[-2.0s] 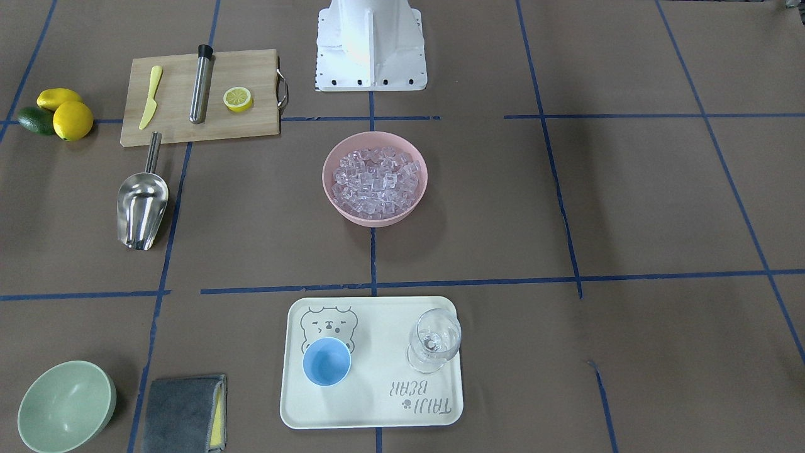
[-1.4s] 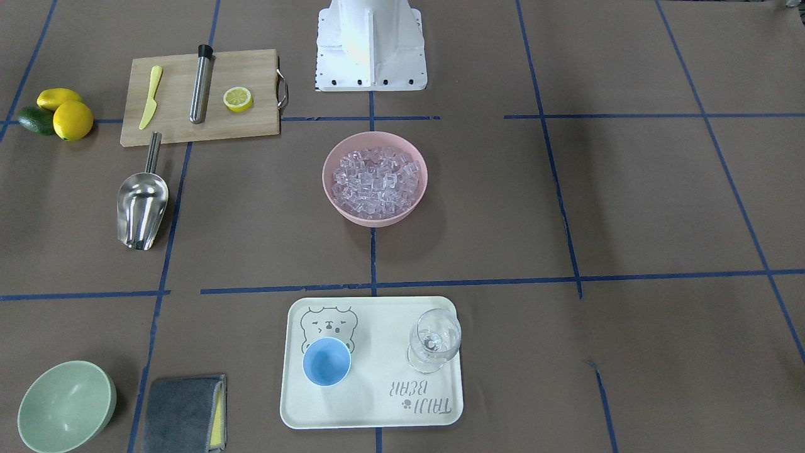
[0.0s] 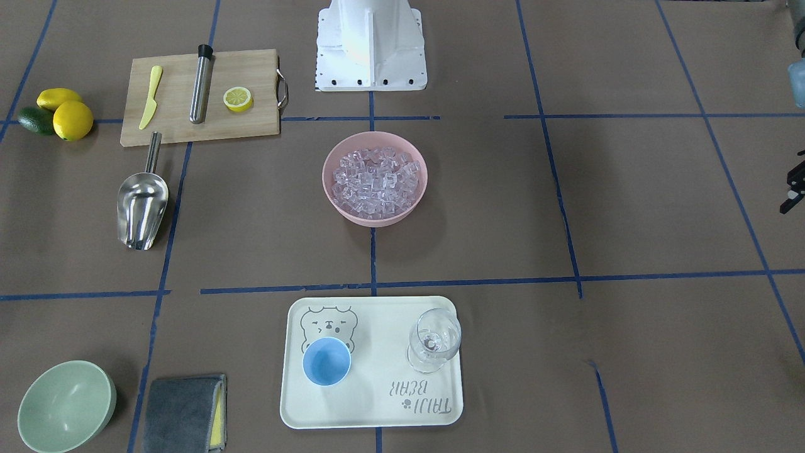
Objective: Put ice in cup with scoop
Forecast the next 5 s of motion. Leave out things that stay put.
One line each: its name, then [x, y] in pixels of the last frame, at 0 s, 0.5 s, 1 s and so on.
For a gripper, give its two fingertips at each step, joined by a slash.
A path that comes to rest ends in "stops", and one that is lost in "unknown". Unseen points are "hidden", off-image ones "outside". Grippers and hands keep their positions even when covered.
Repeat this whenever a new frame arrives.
robot's left gripper: outside/[778, 212] [668, 246]/[631, 208] [510, 227]/[494, 188] [437, 208]/[431, 171] [428, 215]/[423, 179] [422, 212]/[418, 177] stops
robot's right gripper: outside outside outside outside [13, 191]/outside [45, 181]/outside [122, 161]/[71, 166] [161, 145]/[115, 147] [171, 153]/[133, 151] [174, 154]/[143, 152] [169, 154]/[149, 154]

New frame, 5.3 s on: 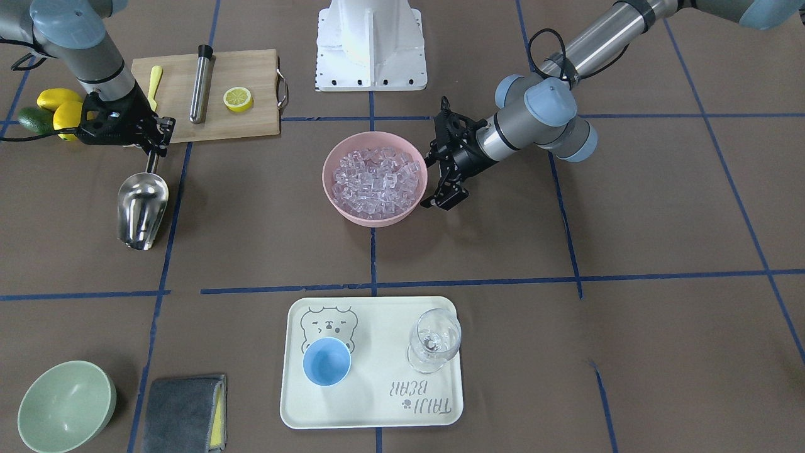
metal scoop: [143, 201] [145, 204] [153, 202] [169, 190] [200, 172] [243, 149] [284, 138] [321, 131] [327, 131] [333, 131] [339, 137]
robot's right gripper: [165, 155]/[153, 154] [163, 156]/[153, 156] [156, 156]/[146, 158] [144, 154]/[134, 160] [149, 144]/[140, 150] [193, 116]/[185, 123] [239, 89]/[231, 96] [273, 81]/[266, 88] [280, 78]/[274, 84] [293, 79]/[287, 85] [299, 90]/[293, 96]

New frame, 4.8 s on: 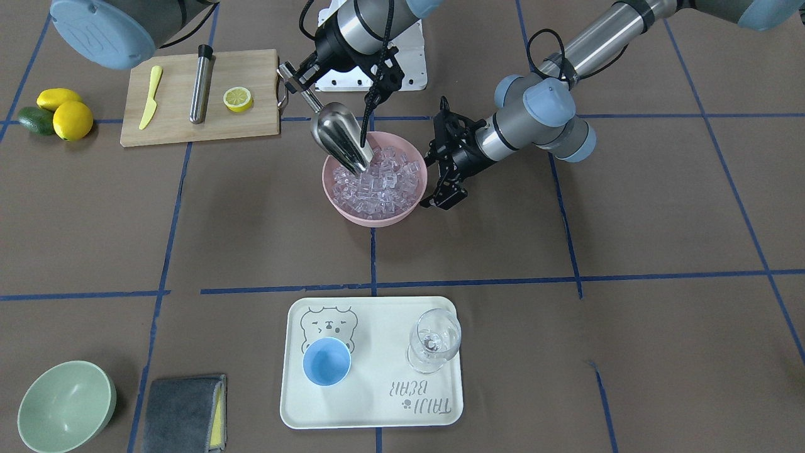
metal scoop: [336, 131] [343, 142] [350, 153] [355, 160] [359, 168] [359, 169] [356, 167] [334, 178] [311, 190] [289, 241] [267, 315]
clear ice cubes: [375, 181] [377, 183] [380, 184] [384, 186] [387, 187] [384, 184] [376, 179] [354, 192] [332, 205] [310, 258] [290, 332]
robot's right gripper: [296, 82]/[290, 89] [302, 99]/[296, 106] [309, 115]/[303, 121] [315, 131]/[309, 137] [317, 143]/[311, 148] [308, 147]/[302, 152] [301, 144]/[295, 150] [292, 141]/[285, 147] [267, 146]/[258, 153] [234, 191]/[224, 198] [215, 251]/[204, 260]

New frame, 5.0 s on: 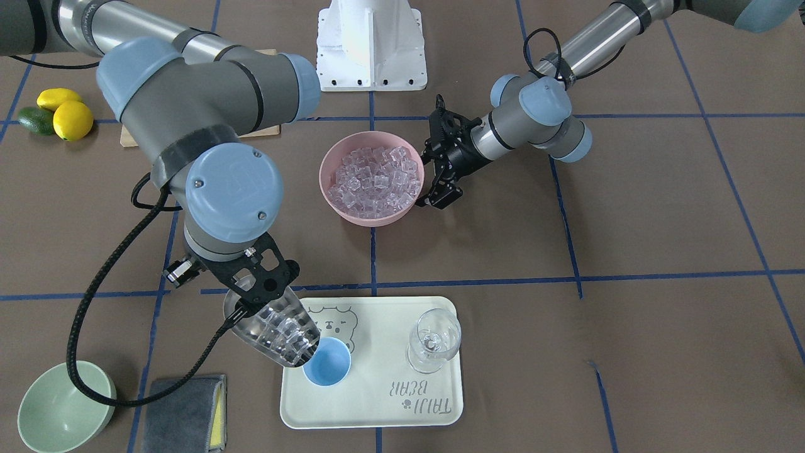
metal scoop: [265, 322] [260, 320] [254, 311] [250, 304] [248, 299] [248, 299] [239, 295] [225, 288] [179, 250] [132, 212] [114, 195]
clear ice cubes: [288, 338] [286, 338] [286, 331] [314, 350] [336, 365] stops
robot's right gripper: [214, 254]/[203, 263] [207, 257]/[196, 266] [198, 238]/[187, 248] [190, 226]/[179, 236] [189, 225]/[177, 235] [189, 225]/[177, 235] [190, 223]/[178, 233] [176, 202]/[162, 210] [143, 150]/[128, 153] [121, 123]/[108, 124] [140, 144]/[128, 144]

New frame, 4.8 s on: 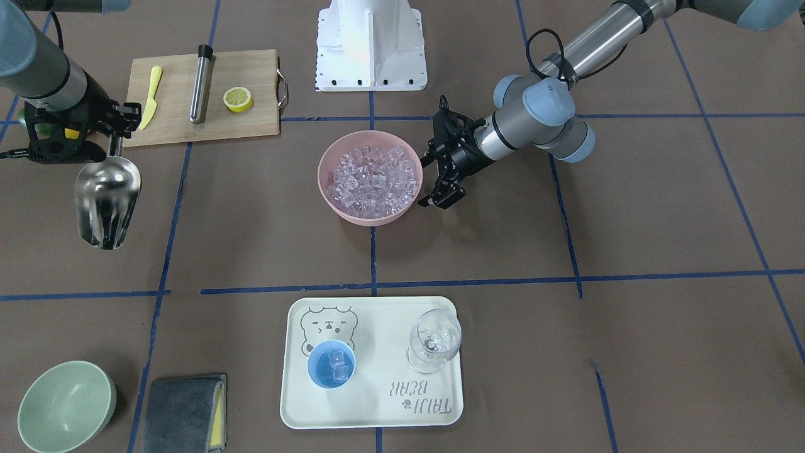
metal scoop: [108, 193] [120, 198] [132, 202] stops
robot's left gripper: [418, 210]/[414, 175] [417, 210]/[414, 175] [418, 210]/[414, 175] [417, 210]/[414, 174] [417, 210]/[413, 174] [417, 210]/[414, 175] [417, 210]/[414, 175] [417, 210]/[414, 175] [418, 210]/[414, 175] [427, 220]/[421, 184] [475, 250]/[458, 214]
robot's right gripper: [129, 134]/[117, 134] [149, 148]/[138, 148] [151, 151]/[141, 151] [152, 151]/[142, 150] [157, 156]/[147, 155] [166, 157]/[152, 155] [178, 157]/[136, 154] [130, 173]/[78, 175] outside outside outside

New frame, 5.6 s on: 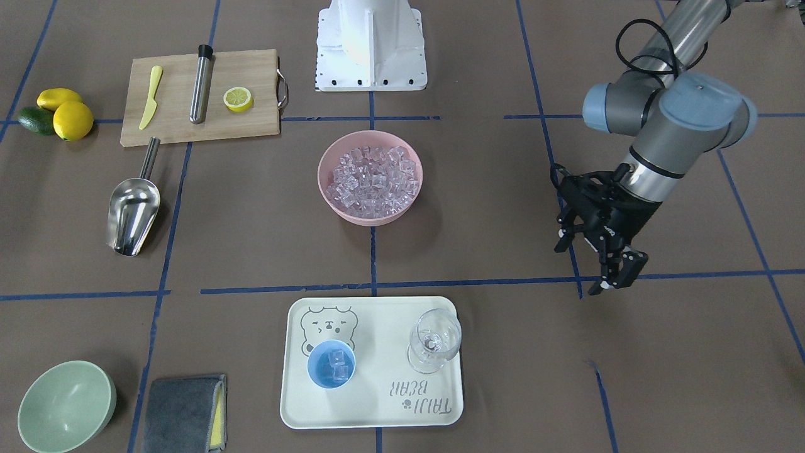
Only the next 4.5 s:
robot's left gripper: [591, 296]/[560, 257] [781, 294]/[718, 257] outside outside outside outside outside outside outside outside

